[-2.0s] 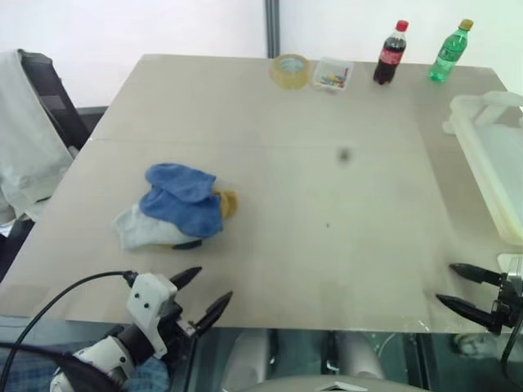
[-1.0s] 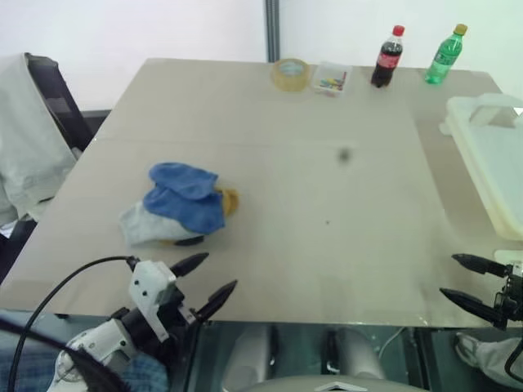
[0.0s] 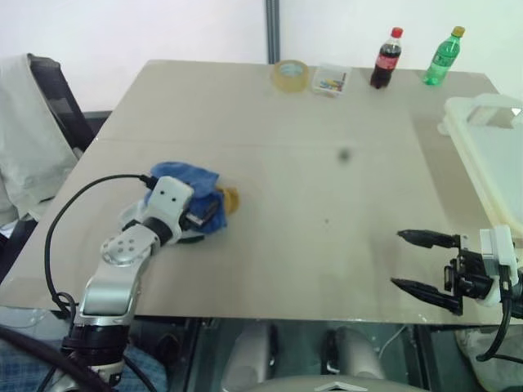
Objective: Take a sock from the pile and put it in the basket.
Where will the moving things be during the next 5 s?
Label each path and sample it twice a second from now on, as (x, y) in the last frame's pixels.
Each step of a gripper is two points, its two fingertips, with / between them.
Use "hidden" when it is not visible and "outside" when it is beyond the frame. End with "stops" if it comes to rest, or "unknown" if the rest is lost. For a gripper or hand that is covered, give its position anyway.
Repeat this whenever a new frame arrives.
blue sock: (183, 180) (194, 176) (206, 170) (212, 176) (212, 173) (208, 168) (207, 169) (214, 171) (223, 171) (262, 171) (297, 186)
blue sock: (187, 208) (197, 197) (210, 186) (208, 208) (209, 198) (205, 191) (204, 192) (209, 201) stops
left gripper: (185, 194)/(218, 203) (205, 181)/(218, 184) (221, 163)/(225, 166) (217, 194)/(222, 197) (216, 181)/(221, 184) (212, 173)/(217, 175) (211, 171)/(217, 174) (217, 163)/(230, 170) (231, 166)/(235, 169) (290, 173)/(296, 178) (327, 190)/(341, 201)
right gripper: (396, 233)/(390, 279) (397, 234)/(389, 280) (397, 235)/(388, 281) (398, 238)/(388, 283) (398, 237)/(388, 282) (398, 237)/(388, 281) (398, 236)/(387, 280) (398, 238)/(387, 282) (399, 238)/(388, 282) (400, 235)/(388, 278) (397, 226)/(382, 265)

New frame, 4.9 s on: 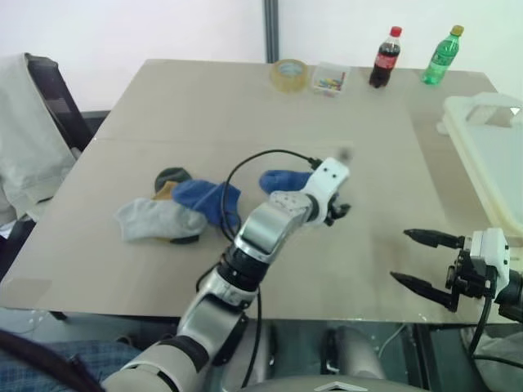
blue sock: (297, 186) (297, 187) (296, 187) (302, 196) (326, 228) (328, 241) stops
blue sock: (209, 201) (207, 202) (206, 203) (203, 208) (204, 205) (204, 205) (204, 205) (204, 205) (205, 205) (209, 198) (240, 186)
left gripper: (337, 194)/(351, 206) (284, 174)/(302, 184) (243, 163)/(263, 173) (265, 191)/(268, 195) (281, 223)/(284, 228) (269, 230)/(283, 240) (233, 231)/(261, 245) (207, 230)/(241, 246) (214, 231)/(229, 240) (226, 220)/(232, 224) (268, 196)/(275, 201)
right gripper: (403, 231)/(390, 273) (372, 204)/(352, 232) (342, 186)/(317, 199) (342, 202)/(339, 206) (371, 231)/(366, 237) (383, 242)/(370, 256) (393, 224)/(380, 240) (391, 212)/(379, 229) (385, 218)/(377, 240) (380, 220)/(374, 244) (381, 212)/(372, 234)

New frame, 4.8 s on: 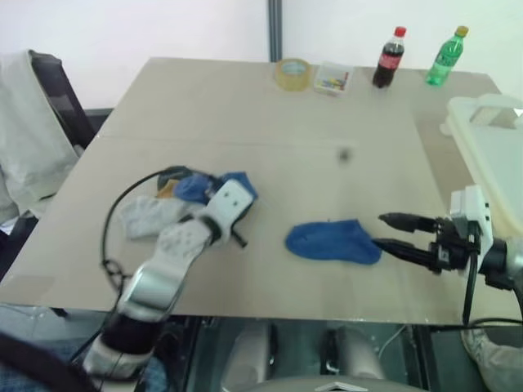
blue sock: (218, 189) (273, 183) (304, 179) (302, 178) (297, 177) (295, 176) (296, 175) (303, 175) (322, 198) (330, 235) (331, 236)
left gripper: (246, 200)/(250, 203) (301, 190)/(312, 198) (309, 177)/(326, 188) (248, 160)/(266, 171) (252, 164)/(270, 175) (255, 165)/(273, 177) (262, 168)/(274, 177) (281, 173)/(282, 177) (301, 200)/(302, 203) (299, 235)/(300, 238) (299, 235)/(300, 238)
right gripper: (378, 216)/(371, 240) (384, 205)/(374, 225) (376, 194)/(363, 209) (344, 185)/(332, 194) (337, 178)/(324, 186) (335, 173)/(320, 179) (334, 178)/(323, 183) (334, 179)/(332, 182) (349, 193)/(347, 195) (366, 231)/(364, 235) (370, 235)/(368, 238)

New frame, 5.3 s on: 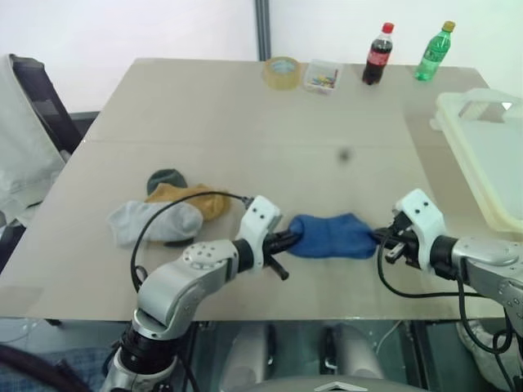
blue sock: (331, 239) (331, 239) (333, 239) (333, 239) (338, 238) (345, 238) (351, 238) stops
blue sock: (333, 234) (333, 234) (335, 235) (334, 236) (338, 234) (344, 233) (350, 234) stops
left gripper: (301, 234)/(302, 237) (300, 232)/(301, 235) (298, 230)/(309, 238) (289, 223)/(310, 238) (322, 239)/(326, 243) (324, 218)/(326, 222) (330, 207)/(332, 209) (346, 207)/(348, 209) (348, 213)/(356, 200) (350, 215)/(357, 208) (324, 222)/(339, 231)
right gripper: (373, 232)/(370, 234) (384, 219)/(369, 234) (356, 202)/(339, 226) (356, 216)/(338, 243) (354, 216)/(337, 243) (354, 216)/(340, 245) (356, 215)/(350, 249) (404, 212)/(381, 246) (374, 209)/(349, 235) (377, 238)/(355, 246) (363, 239)/(357, 243)

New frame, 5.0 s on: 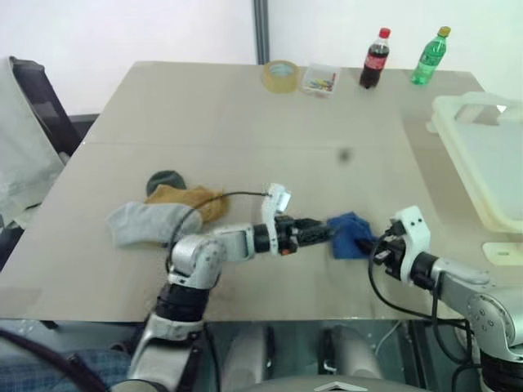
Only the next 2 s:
blue sock: (353, 238) (378, 229) (447, 192) (518, 168) (518, 181)
blue sock: (353, 235) (378, 226) (447, 190) (518, 166) (518, 180)
left gripper: (324, 222)/(339, 231) (328, 202)/(342, 232) (351, 191)/(367, 224) (376, 175)/(393, 209) (370, 178)/(387, 211)
right gripper: (363, 239)/(357, 243) (388, 229)/(385, 232) (440, 196)/(437, 199) outside outside

